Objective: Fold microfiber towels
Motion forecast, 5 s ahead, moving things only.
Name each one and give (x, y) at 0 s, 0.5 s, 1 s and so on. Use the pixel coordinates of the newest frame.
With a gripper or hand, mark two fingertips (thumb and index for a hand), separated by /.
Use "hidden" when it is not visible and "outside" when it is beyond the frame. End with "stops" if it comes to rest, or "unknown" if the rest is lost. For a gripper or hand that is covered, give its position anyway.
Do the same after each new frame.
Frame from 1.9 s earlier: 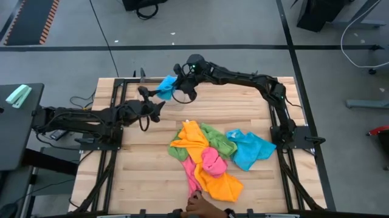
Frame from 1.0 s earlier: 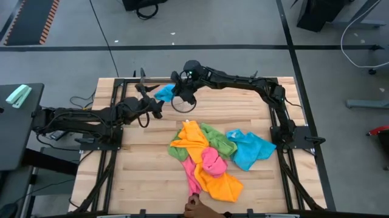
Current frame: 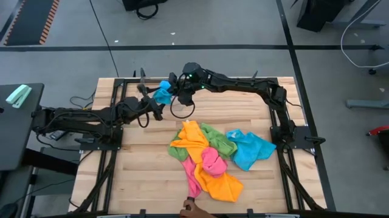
folded blue towel: (163, 93) (163, 93) (163, 93) (163, 93) (162, 93) (160, 93) (157, 89) (155, 89) (155, 91) (152, 94) (152, 94)
human hand: (192, 200)/(188, 199) (196, 200)/(193, 199) (194, 203)/(191, 202) (195, 204)/(191, 203) (200, 203)/(196, 203) (207, 202)/(203, 202) (211, 202)/(207, 202) (211, 206)/(207, 205) stops
robot's left gripper: (163, 88)/(169, 101) (166, 93)/(169, 99) (166, 94)/(168, 99) (167, 96)/(167, 97) (166, 96)/(166, 96) (162, 94)/(162, 95) (160, 89)/(160, 90) (158, 89)/(158, 90) (157, 90)/(157, 91) (155, 94)/(156, 95) (155, 94)/(157, 99)
robot's right gripper: (165, 94)/(165, 93) (167, 94)/(166, 92) (166, 96)/(165, 95) (166, 97)/(165, 95) (167, 97)/(164, 93) (174, 97)/(171, 91) (178, 99)/(174, 93) (178, 101)/(174, 96) stops

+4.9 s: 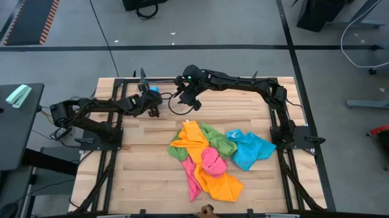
folded blue towel: (152, 94) hidden hidden hidden hidden (153, 101) (152, 104) (150, 104) stops
human hand: (211, 207)/(207, 206) (211, 207)/(207, 206) (211, 207)/(207, 206) (210, 209)/(205, 208) (207, 211)/(203, 211) (205, 213)/(202, 213) (205, 214)/(202, 214) (205, 214)/(202, 214) (205, 214)/(202, 214) outside outside
robot's left gripper: (155, 93)/(157, 98) (156, 97)/(157, 103) (154, 101)/(155, 105) (156, 101)/(156, 101) (154, 100)/(154, 100) (154, 96)/(154, 96) (153, 104)/(154, 105) (150, 102)/(151, 103) (146, 96)/(149, 102) (145, 91)/(147, 98) (155, 83)/(157, 87)
robot's right gripper: (178, 103)/(173, 98) (177, 103)/(173, 98) (177, 103)/(173, 98) (177, 103)/(174, 99) (176, 110)/(173, 107) (177, 111)/(173, 107) (177, 111)/(173, 107) (177, 111)/(173, 107) (177, 111)/(174, 108) (178, 109)/(175, 106) (184, 93)/(183, 89)

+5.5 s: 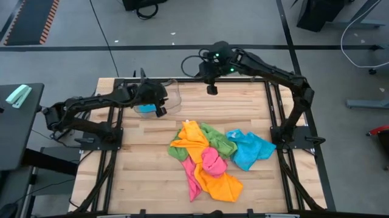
robot's left gripper: (168, 97)/(169, 99) (171, 107)/(171, 109) (168, 114)/(168, 115) stops
robot's right gripper: (195, 81)/(195, 78) (200, 89)/(200, 86) (207, 101)/(207, 98) (216, 107)/(216, 104) (210, 113)/(210, 110) (209, 119)/(209, 116) (209, 121)/(209, 118) (208, 124)/(208, 121) (203, 132)/(203, 129) (193, 137)/(193, 133) (190, 141)/(189, 132)

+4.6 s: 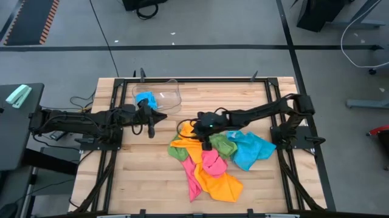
orange towel: (192, 139) (191, 142) (192, 139) (197, 121) (206, 97) (204, 102) (203, 102) (199, 114) (199, 122) stops
robot's left gripper: (167, 115)/(167, 116) (167, 116)/(167, 116) (167, 115)/(167, 116) (167, 115)/(167, 116) (167, 115)/(167, 116) (167, 115)/(167, 116) (167, 116)/(167, 116) (169, 115)/(169, 115) (176, 111)/(177, 118) (181, 111)/(182, 117) (189, 117)/(190, 127)
robot's right gripper: (192, 139)/(191, 133) (190, 140)/(190, 133) (192, 133)/(192, 132) (194, 105)/(194, 105) (206, 80)/(206, 80) (202, 84)/(202, 84) (199, 91)/(199, 90) (196, 102)/(196, 102) (199, 109)/(199, 109) stops

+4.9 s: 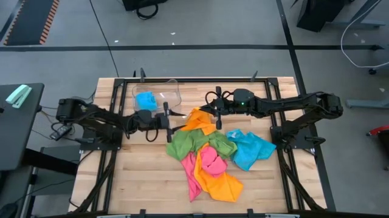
orange towel: (199, 122) (199, 122) (199, 122) (198, 122) (198, 121) (194, 118) (190, 116) (185, 111) stops
robot's left gripper: (186, 116)/(187, 125) (189, 110)/(191, 118) (188, 112)/(189, 114) (184, 104)/(184, 104) (188, 109)/(188, 110) (187, 105)/(187, 106) (181, 102)/(182, 103) (171, 95)/(171, 96) stops
robot's right gripper: (198, 109)/(198, 108) (199, 109)/(199, 108) (199, 110)/(199, 109) (200, 120)/(199, 115) (197, 123)/(197, 115) (194, 120)/(195, 111) (187, 133)/(187, 125) (186, 132)/(186, 125) (185, 131)/(185, 125) (183, 129)/(183, 126) (184, 125)/(184, 124)

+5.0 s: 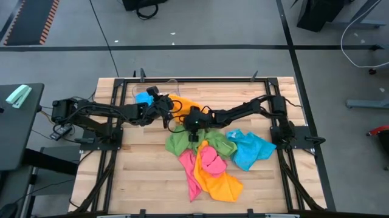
orange towel: (185, 109) (183, 111) (184, 111) (185, 113) (185, 114) (190, 115) stops
robot's left gripper: (169, 95)/(169, 95) (169, 96)/(170, 96) (170, 96)/(170, 97) (174, 101)/(174, 102) stops
robot's right gripper: (184, 125)/(184, 124) (186, 127)/(186, 125) (193, 127)/(192, 125) (194, 129)/(194, 128) (182, 128)/(181, 120) (178, 128)/(177, 121) (178, 128)/(177, 123) (179, 126)/(178, 122) (180, 125)/(179, 120) (182, 124)/(181, 120) (183, 123)/(182, 119)

